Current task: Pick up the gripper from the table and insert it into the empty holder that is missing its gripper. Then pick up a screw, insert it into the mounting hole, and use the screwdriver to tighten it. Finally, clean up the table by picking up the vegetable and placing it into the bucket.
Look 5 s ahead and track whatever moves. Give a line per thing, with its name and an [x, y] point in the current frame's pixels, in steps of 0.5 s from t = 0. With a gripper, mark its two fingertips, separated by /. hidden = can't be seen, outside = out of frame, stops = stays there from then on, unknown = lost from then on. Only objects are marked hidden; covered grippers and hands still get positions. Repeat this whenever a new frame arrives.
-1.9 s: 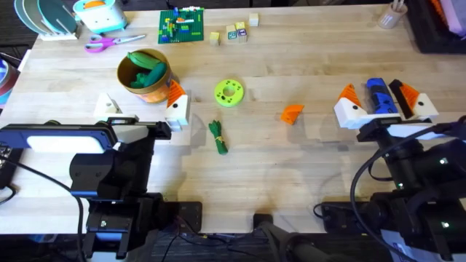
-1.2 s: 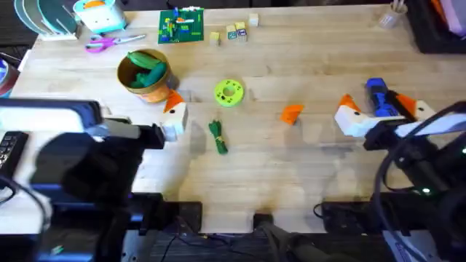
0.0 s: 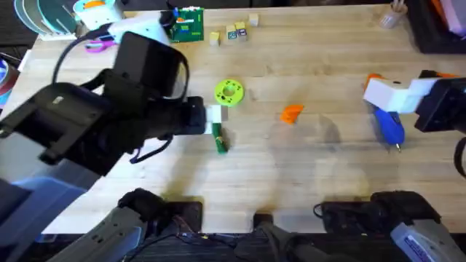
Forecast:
left gripper: [194, 106]/[211, 116] [175, 83]/[213, 90] [157, 60]/[215, 64] [150, 46]/[223, 53] [152, 37]/[234, 53] [175, 75]/[243, 97] [184, 93]/[245, 119] stops
right gripper: [370, 74]/[424, 73] [367, 101]/[420, 100] [365, 128]/[416, 127] [364, 138]/[415, 138] [364, 138]/[415, 138] [364, 138]/[415, 138] [364, 138]/[415, 138] [363, 134]/[413, 134] [355, 115]/[403, 115] [339, 106]/[380, 104] [310, 112]/[339, 103]

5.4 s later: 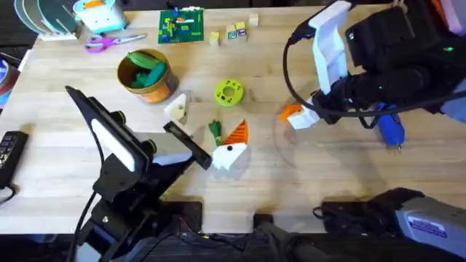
orange gripper finger: [292, 114] [292, 112] [293, 110] [271, 109] [244, 110] [225, 113] [215, 111] [205, 110] stops
left gripper: [185, 93]/[245, 119] [185, 93]/[246, 119] [186, 93]/[246, 119] [191, 97]/[250, 124] [199, 101]/[255, 130] [204, 104]/[258, 134] [201, 102]/[256, 131] [196, 100]/[252, 126] [193, 100]/[250, 123] [205, 101]/[252, 125] [221, 103]/[252, 124]
right gripper: [286, 117]/[306, 103] [289, 114]/[303, 103] [291, 111]/[300, 104] [272, 108]/[279, 106] [247, 106]/[253, 108] [228, 107]/[233, 112] [219, 103]/[224, 110] [206, 101]/[212, 108] [197, 102]/[207, 113] [200, 93]/[216, 110] [215, 80]/[235, 86]

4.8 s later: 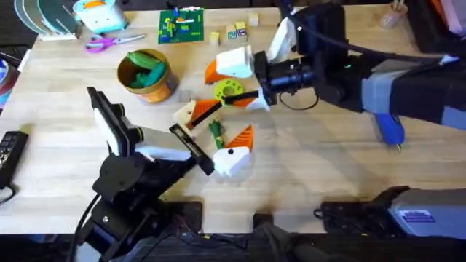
right gripper: [205, 82]/[223, 100] [229, 77]/[254, 65] [231, 80]/[254, 54] [221, 95]/[238, 66] [217, 97]/[231, 72] [216, 97]/[229, 75] [217, 100]/[225, 81] [218, 100]/[223, 90] [219, 96]/[223, 89] [219, 92]/[222, 87] [224, 83]/[226, 79]

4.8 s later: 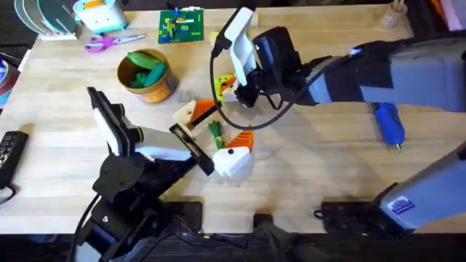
small black screw: hidden hidden hidden [218, 41] [202, 62] hidden hidden hidden hidden hidden [188, 111]
right gripper: [220, 90]/[222, 86] [230, 72]/[232, 68] [224, 31]/[226, 27] [212, 35]/[215, 31] [197, 52]/[199, 49] [176, 86]/[179, 82] [173, 100]/[176, 96] [174, 105]/[177, 101] [175, 109]/[178, 103] [175, 116]/[179, 104] [217, 102]/[236, 65]

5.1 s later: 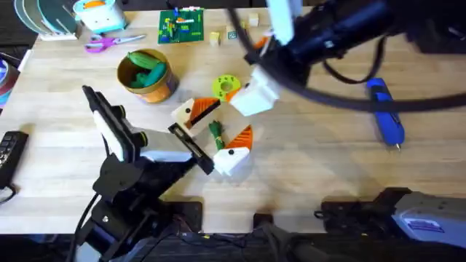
orange gripper finger: [202, 110] [200, 109] [210, 116] [214, 118] stops
small black screw: [188, 111] [186, 110] [195, 118] [199, 122] stops
left gripper: [220, 101]/[250, 124] [218, 100]/[250, 123] [226, 106]/[239, 115] [230, 108]/[235, 112] stops
right gripper: [225, 99]/[248, 57] [292, 118]/[296, 78] [304, 114]/[309, 79] [303, 111]/[308, 73] [323, 106]/[326, 76] [356, 100]/[356, 84] [373, 96]/[380, 90] [363, 103]/[400, 98] [356, 105]/[395, 97] [359, 106]/[393, 98] [364, 105]/[387, 98]

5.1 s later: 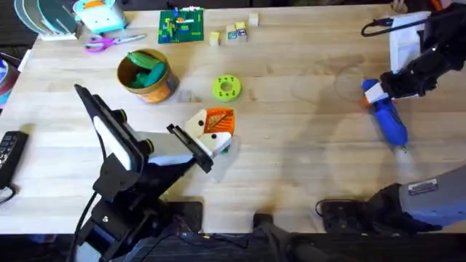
blue electric screwdriver: [386, 114] [391, 97] [411, 59] [402, 36] [279, 39] [211, 48] [189, 51] stops
right gripper: [365, 105]/[385, 98] [374, 85]/[395, 79] [398, 41]/[421, 40] [400, 8]/[420, 13] [268, 21]/[289, 9] [194, 41]/[210, 19] [170, 53]/[182, 31] stops

